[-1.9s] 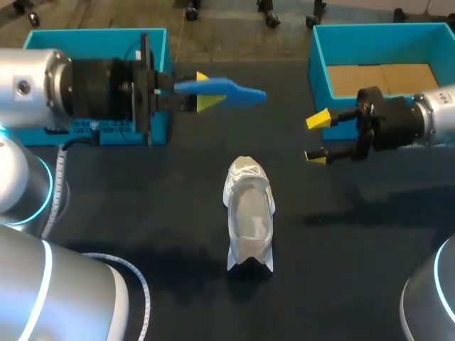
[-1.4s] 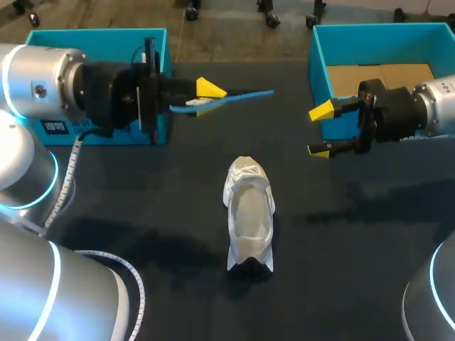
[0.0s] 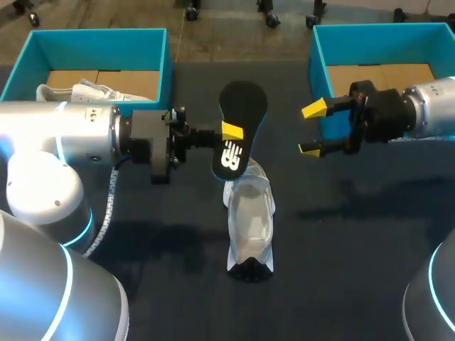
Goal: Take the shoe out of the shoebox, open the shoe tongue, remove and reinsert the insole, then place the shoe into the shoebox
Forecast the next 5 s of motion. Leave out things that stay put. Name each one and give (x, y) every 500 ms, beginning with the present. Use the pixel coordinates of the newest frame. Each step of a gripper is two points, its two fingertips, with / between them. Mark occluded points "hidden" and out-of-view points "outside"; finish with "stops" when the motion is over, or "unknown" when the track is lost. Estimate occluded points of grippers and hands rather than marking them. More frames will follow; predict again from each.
black and blue insole: (240, 129) (245, 131) (253, 130) (255, 130) (255, 131) (254, 130) (254, 129) (259, 136) (260, 140) stops
robot's left gripper: (242, 136)/(242, 137) (247, 139)/(247, 140) (260, 138)/(260, 139) (262, 137)/(262, 139) (261, 139)/(261, 140) (259, 142)/(259, 143) (260, 142)/(260, 143) (251, 129)/(246, 147) (228, 111)/(210, 137) (223, 78)/(198, 103) (248, 59)/(212, 84)
robot's right gripper: (303, 117)/(300, 148) (291, 107)/(288, 138) (270, 108)/(269, 140) (263, 112)/(263, 130) (262, 116)/(262, 126) (261, 117)/(261, 124) (261, 121)/(261, 123) (266, 127)/(266, 129) (268, 132)/(267, 134) stops

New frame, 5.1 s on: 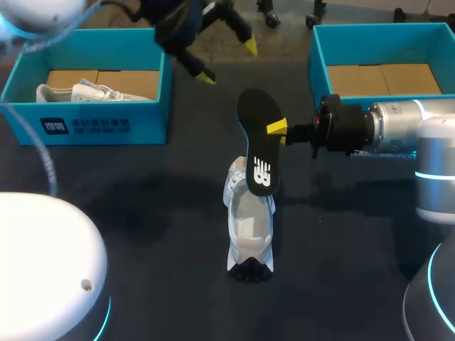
robot's left gripper: (253, 55)/(217, 80) (281, 56)/(238, 71) (295, 63)/(249, 65) (293, 61)/(247, 60) (270, 70)/(225, 80) (252, 81)/(211, 100) (239, 76)/(208, 105) (228, 87)/(208, 121) (231, 94)/(223, 129) (246, 109)/(243, 132) (256, 114)/(255, 128)

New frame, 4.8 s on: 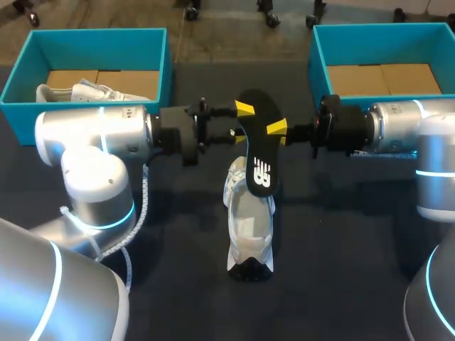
black and blue insole: (260, 140) (260, 140) (260, 140) (259, 145) (246, 155) (235, 166) (226, 174) (213, 177) (202, 181) (195, 193) (196, 199)
robot's left gripper: (253, 112)/(252, 131) (260, 114)/(259, 124) (262, 120)/(262, 123) (263, 122)/(262, 124) (247, 131)/(246, 134) (234, 148)/(234, 151) (239, 163)/(238, 166) (229, 167)/(228, 170) (219, 179)/(218, 182) (215, 193)/(214, 196) (213, 204)/(212, 207)
robot's right gripper: (267, 132)/(267, 133) (267, 132)/(267, 133) (267, 132)/(267, 133) (270, 130)/(270, 135) (291, 118)/(295, 142) (307, 126)/(312, 137) (313, 162)/(315, 150) (314, 186)/(310, 158) (305, 233)/(299, 197) (300, 243)/(294, 207) (290, 260)/(285, 225)

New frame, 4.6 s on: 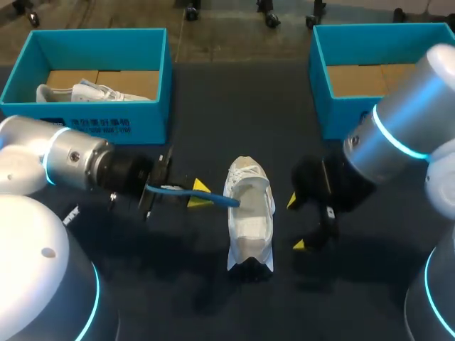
black and blue insole: (194, 195) (196, 200) (198, 205) (201, 213) (206, 221) (217, 224) (229, 227) (240, 225) (249, 219) (253, 216) (251, 224)
robot's left gripper: (213, 198)/(212, 201) (213, 204)/(212, 207) (217, 211)/(216, 213) (219, 216)/(218, 219) (222, 223)/(221, 226) (232, 227)/(231, 230) (241, 228)/(240, 231) (249, 225)/(249, 227) (255, 222)/(254, 224) (256, 216)/(256, 219) (252, 214)/(251, 222)
robot's right gripper: (298, 248)/(292, 211) (288, 259)/(283, 224) (282, 254)/(283, 219) (280, 249)/(281, 215) stops

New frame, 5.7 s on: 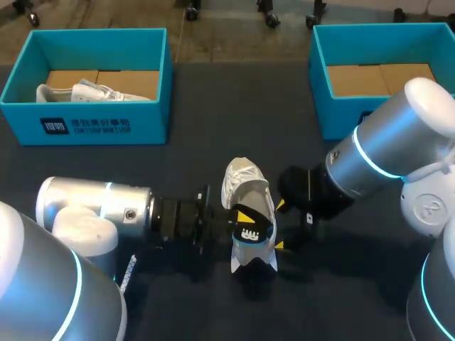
black and blue insole: (251, 223) (253, 224) (254, 219) (254, 212) (256, 209) (254, 208) (253, 205) stops
robot's left gripper: (253, 224)/(253, 227) (259, 217)/(259, 222) (261, 218)/(260, 226) (260, 220)/(260, 222) (265, 211)/(265, 221) (264, 222)/(263, 225) (263, 216)/(263, 218) (265, 215)/(265, 221) (262, 219)/(262, 221) (267, 211)/(266, 224) (262, 223)/(261, 226)

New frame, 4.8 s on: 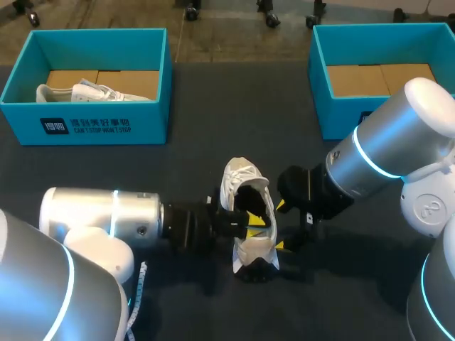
robot's left gripper: (264, 224)/(263, 227) (267, 219)/(266, 226) (261, 207)/(254, 231) (252, 208)/(242, 231) (242, 205)/(230, 222) (229, 194)/(213, 207) (211, 193)/(193, 201) (202, 190)/(201, 190) (215, 196)/(214, 196) (228, 213)/(227, 213) (236, 227)/(235, 227)
robot's right gripper: (280, 249)/(281, 214) (280, 249)/(281, 214) (280, 247)/(282, 213) (317, 234)/(317, 201) (349, 219)/(343, 185) (357, 218)/(351, 183) (380, 209)/(368, 177) stops

